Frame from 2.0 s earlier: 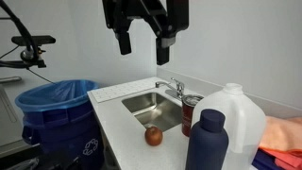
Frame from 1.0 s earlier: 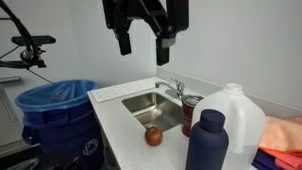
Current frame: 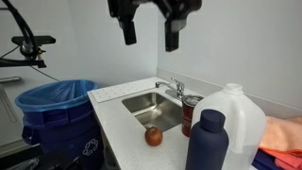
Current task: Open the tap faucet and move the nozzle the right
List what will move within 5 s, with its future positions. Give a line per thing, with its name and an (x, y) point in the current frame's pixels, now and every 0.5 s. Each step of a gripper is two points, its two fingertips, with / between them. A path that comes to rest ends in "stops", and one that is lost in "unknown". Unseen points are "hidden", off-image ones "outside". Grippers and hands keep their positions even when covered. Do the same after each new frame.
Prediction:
gripper: (171, 52)/(133, 47) (172, 51)/(133, 46) (175, 52)/(137, 46) (163, 47)/(137, 43) (165, 44)/(142, 40) (165, 47)/(143, 43) (163, 54)/(147, 52) (172, 60)/(157, 58) (178, 67)/(163, 64) (178, 69)/(163, 66) (177, 78)/(163, 75)

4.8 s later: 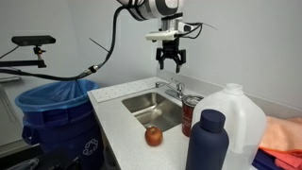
chrome faucet handle: (178, 82) (178, 82) (178, 82) (179, 82) (181, 79) stops
gripper: (178, 73)/(163, 70) (179, 82)/(165, 79) (181, 84)/(167, 81) (185, 85)/(171, 82) (193, 78)/(179, 76) (193, 75)/(179, 73) (194, 70)/(180, 69) (183, 71)/(170, 69) (175, 79)/(162, 76) (171, 89)/(158, 85) (175, 94)/(162, 90)

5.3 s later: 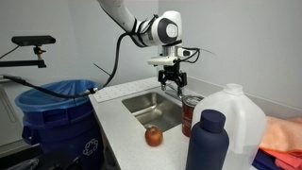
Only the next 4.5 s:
chrome faucet spout: (169, 87) (178, 89) (187, 89) (196, 88) (199, 88) stops
gripper: (179, 94)/(165, 91) (192, 95)/(176, 94) (207, 94)/(190, 94) (217, 92)/(200, 93) (219, 91)/(202, 92) (215, 80)/(197, 81) (201, 61)/(182, 62) (181, 50)/(164, 50) (177, 49)/(160, 48) (176, 50)/(159, 49)

